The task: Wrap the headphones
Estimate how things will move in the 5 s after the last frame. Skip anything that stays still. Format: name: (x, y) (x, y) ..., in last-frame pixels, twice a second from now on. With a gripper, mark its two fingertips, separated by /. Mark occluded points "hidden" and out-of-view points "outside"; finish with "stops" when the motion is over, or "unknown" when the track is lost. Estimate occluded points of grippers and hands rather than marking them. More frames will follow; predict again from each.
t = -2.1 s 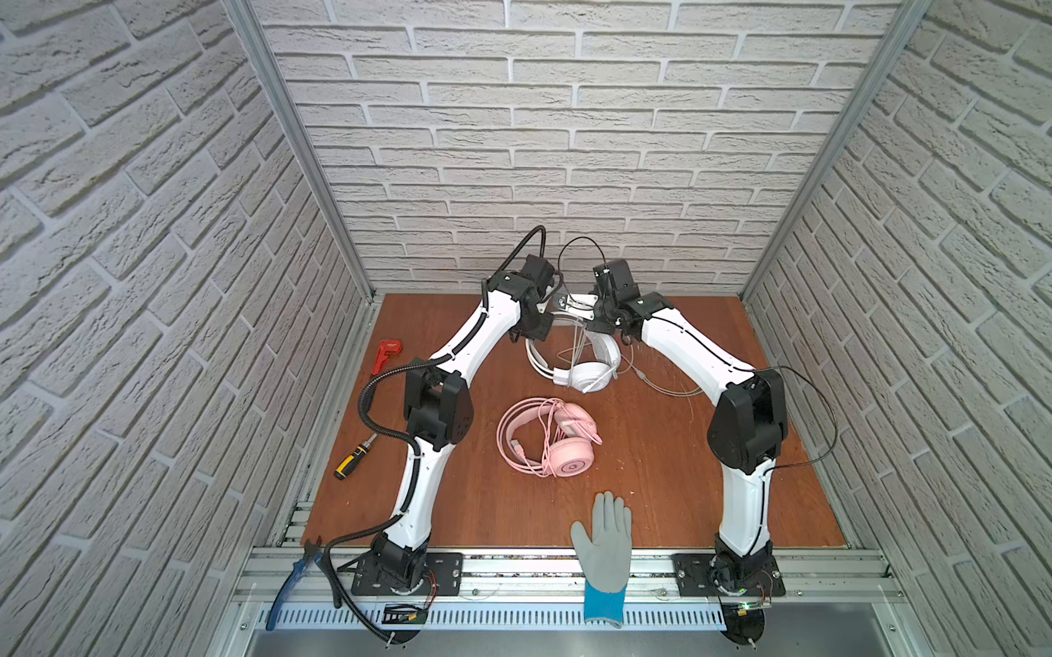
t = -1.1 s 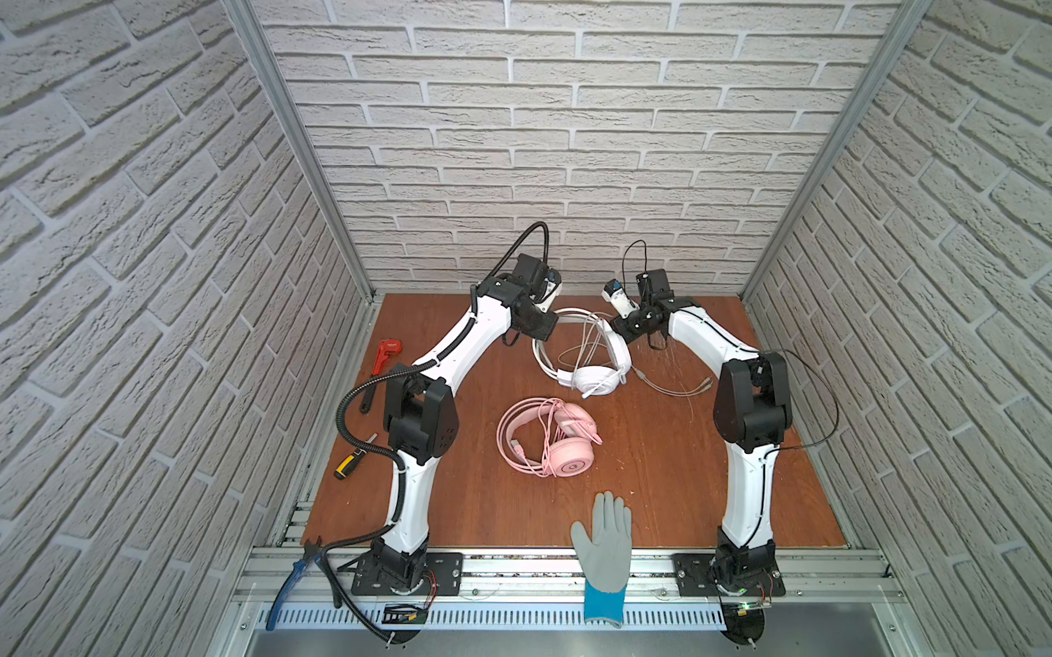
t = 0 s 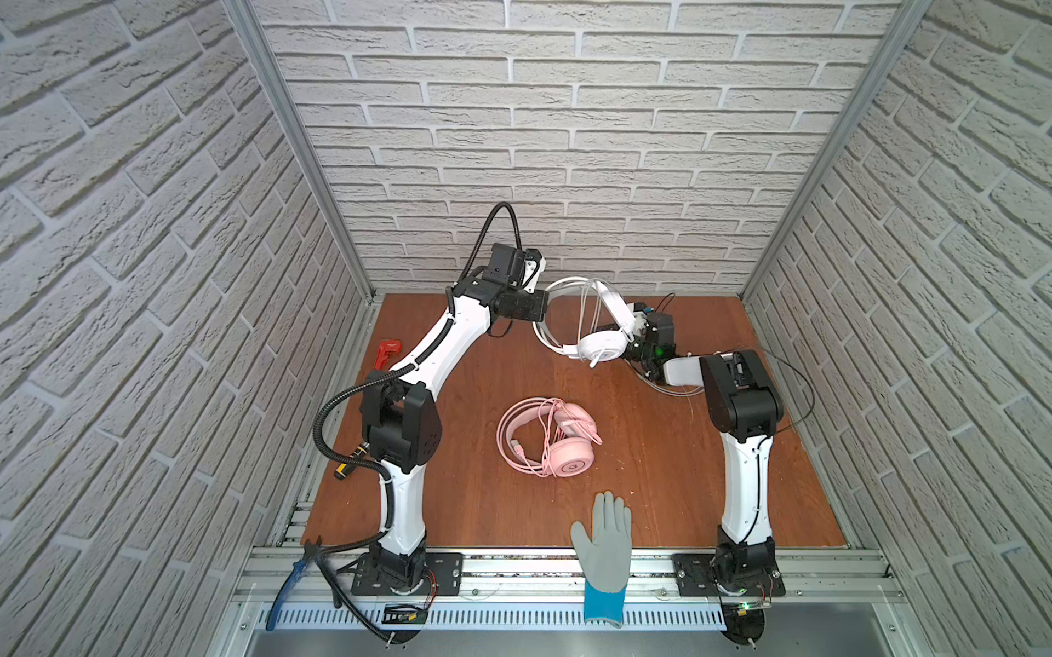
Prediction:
white headphones: (584, 320) (580, 319) (567, 311) (550, 299) (548, 300) (548, 309) (548, 317) (536, 315) stops
left gripper: (541, 317)/(544, 307) (537, 317)/(541, 306) (525, 315)/(528, 304) (510, 310)/(510, 300) (510, 314)/(511, 304) (511, 323)/(516, 314) (510, 329)/(518, 321) (496, 330)/(504, 324) stops
right gripper: (623, 351)/(623, 356) (607, 358)/(605, 363) (592, 353)/(591, 358) (584, 352)/(582, 356) (581, 365)/(578, 369) (581, 378)/(579, 382) (579, 385)/(577, 388) (587, 387)/(586, 390) (595, 374)/(593, 377) (610, 370)/(609, 374) (621, 372)/(621, 376)

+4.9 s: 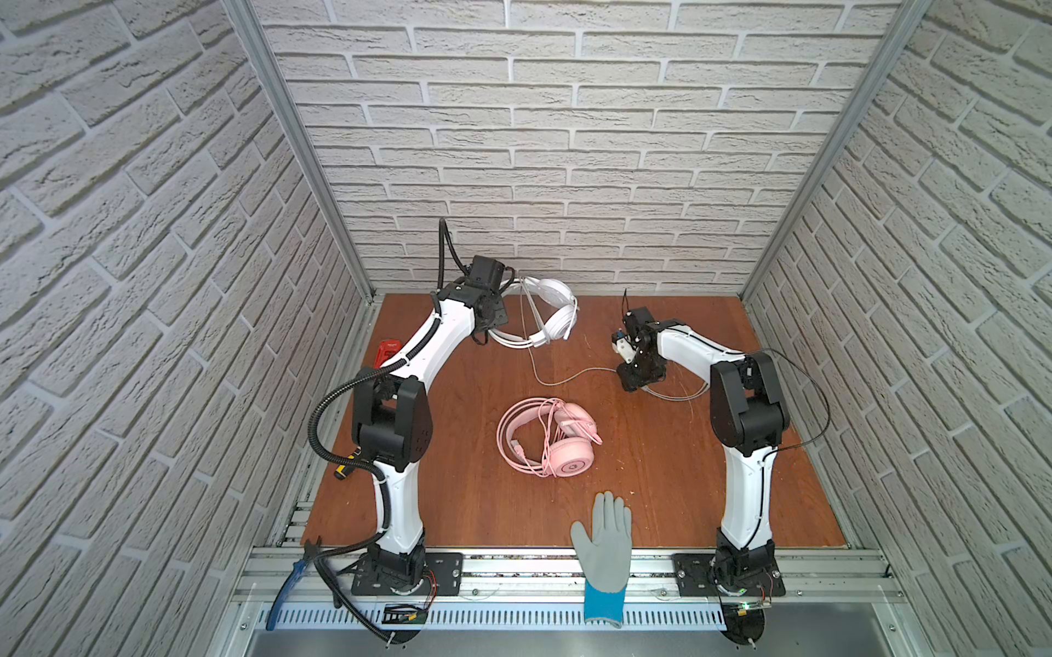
white headphones: (534, 314) (534, 314) (534, 314) (537, 312) (548, 315) (566, 328) (578, 337) (586, 337) (575, 321) (563, 310) (560, 316)
left gripper: (493, 328)/(501, 322) (493, 328)/(501, 322) (493, 328)/(501, 322) (498, 325)/(507, 319) (509, 324)/(517, 318) (525, 328)/(535, 324) (535, 333)/(545, 330) (542, 333)/(550, 327) (532, 324)/(537, 315) (521, 319)/(524, 309) (519, 327)/(523, 317)
right gripper: (620, 371)/(620, 376) (625, 373)/(624, 377) (630, 374)/(628, 378) (626, 358)/(625, 361) (623, 338)/(622, 341) (624, 304)/(622, 307) (623, 287)/(621, 290) (630, 309)/(630, 314) (626, 338)/(627, 343) (621, 361)/(622, 365) (616, 374)/(617, 379)

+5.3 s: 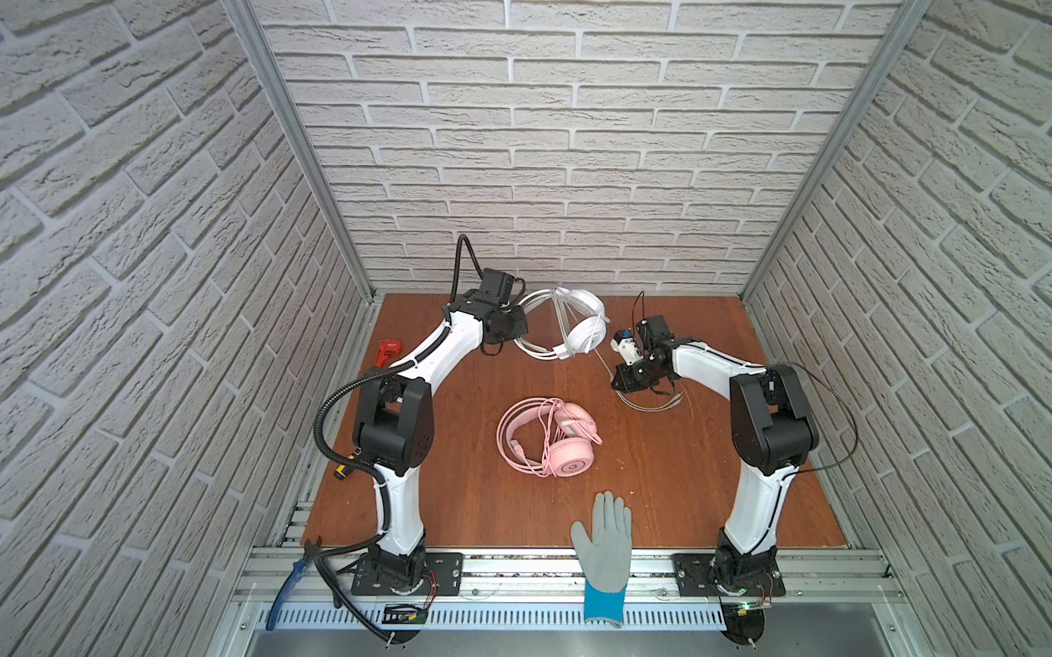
right gripper: (613, 383)/(615, 388) (620, 391)/(622, 395) (625, 396)/(629, 401) (624, 401)/(627, 406) (619, 410)/(619, 414) (618, 415)/(617, 419) (625, 415)/(625, 420) (634, 417)/(634, 422) (636, 418)/(635, 422) (640, 412)/(638, 415) (643, 398)/(641, 402)

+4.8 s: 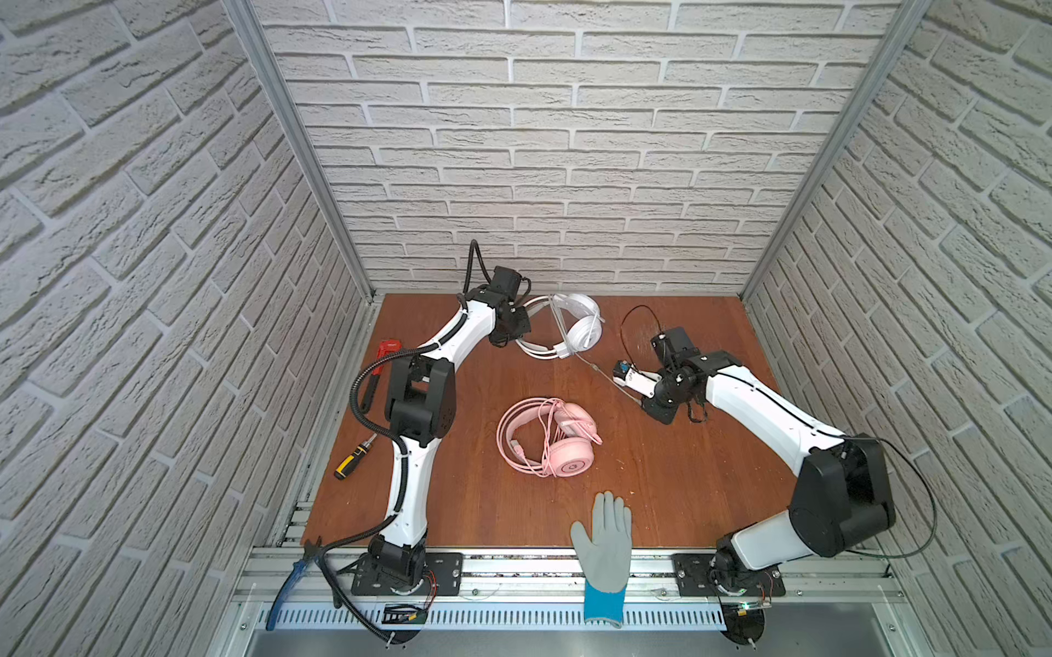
white headphones: (559, 327) (569, 326) (572, 327) (586, 335) (591, 353) (598, 366) (600, 368) (605, 369) (605, 373) stops
left gripper: (521, 337)/(528, 327) (530, 335)/(537, 327) (534, 337)/(542, 328) (545, 340)/(555, 335) (550, 351)/(560, 346) (557, 358)/(567, 353) (559, 360)/(569, 355) (560, 361)/(570, 356) stops
right gripper: (643, 404)/(641, 407) (640, 389)/(639, 392) (633, 368)/(632, 371) (628, 351)/(627, 354) (626, 335)/(625, 338) (628, 330)/(626, 334) (640, 329)/(639, 332) (641, 342)/(641, 346) (636, 340)/(636, 345) (638, 335)/(638, 345) (647, 324)/(647, 336)

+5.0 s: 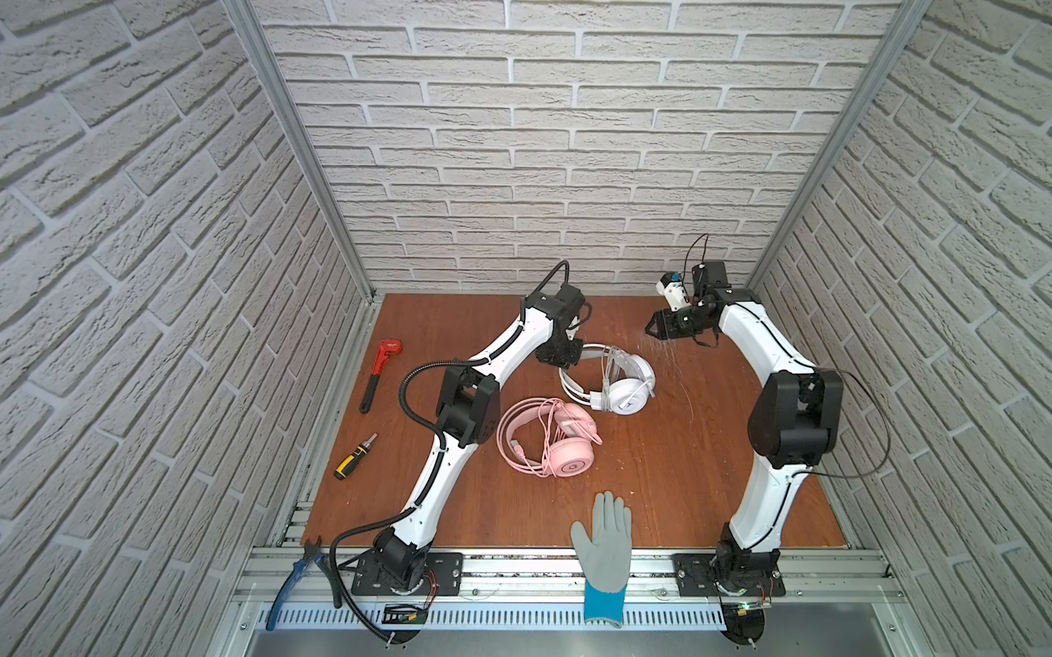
white headphones: (607, 379) (605, 373) (622, 377) stops
pink headphones: (549, 437) (549, 437) (549, 437) (549, 437) (549, 437) (549, 437) (549, 437) (549, 437) (539, 430) (527, 423) (511, 412)
left gripper: (564, 368)/(574, 363) (562, 370)/(572, 366) (578, 376)/(588, 373) (585, 380)/(596, 376) (571, 388)/(585, 383) (538, 404)/(556, 401) (506, 420)/(526, 418) (495, 430)/(513, 428) (488, 423)/(504, 421) (480, 415)/(494, 414) (467, 402)/(480, 401)
right gripper: (648, 324)/(648, 335) (656, 337)/(658, 351) (659, 349)/(661, 363) (662, 352)/(664, 367) (655, 356)/(660, 372) (642, 365)/(650, 383) (628, 373)/(640, 393) (617, 384)/(630, 405) (632, 376)/(642, 398) (648, 368)/(655, 389) (687, 355)/(689, 373)

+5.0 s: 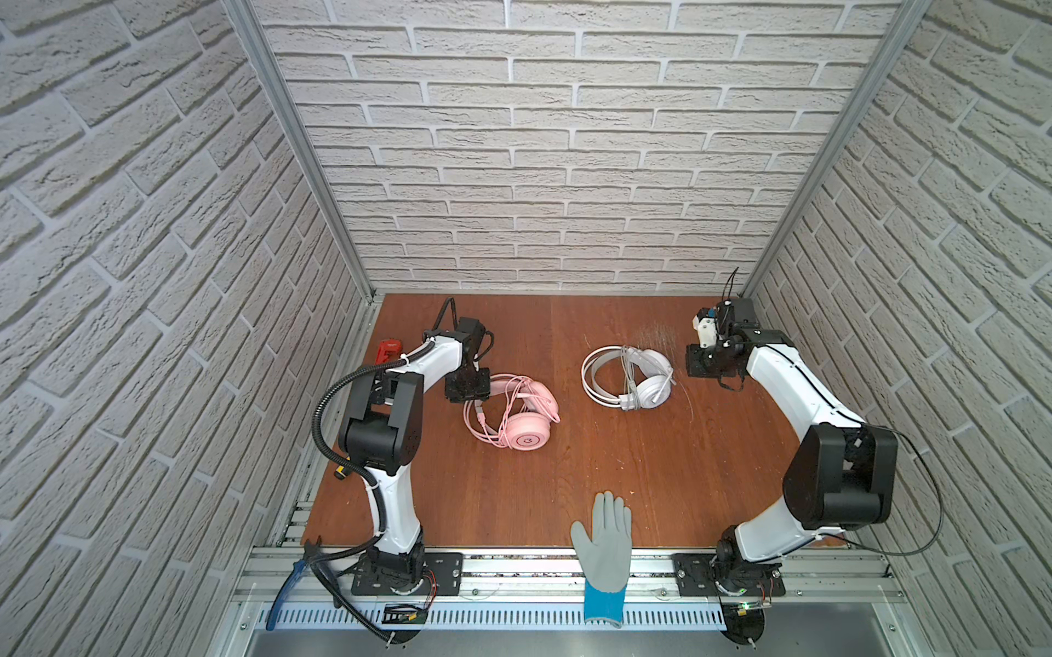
pink headphones: (511, 412) (500, 397) (498, 382) stops
left gripper: (467, 402)/(480, 401) (456, 389)/(469, 387) (456, 375)/(469, 373) (461, 363)/(479, 354) (434, 357)/(455, 347) (421, 380)/(443, 375) (415, 387)/(438, 385) stops
right gripper: (687, 355)/(689, 373) (673, 359)/(674, 373) (658, 360)/(658, 372) (657, 354)/(658, 371) (670, 373)/(670, 393) (672, 379)/(672, 400) (665, 391)/(665, 413) stops

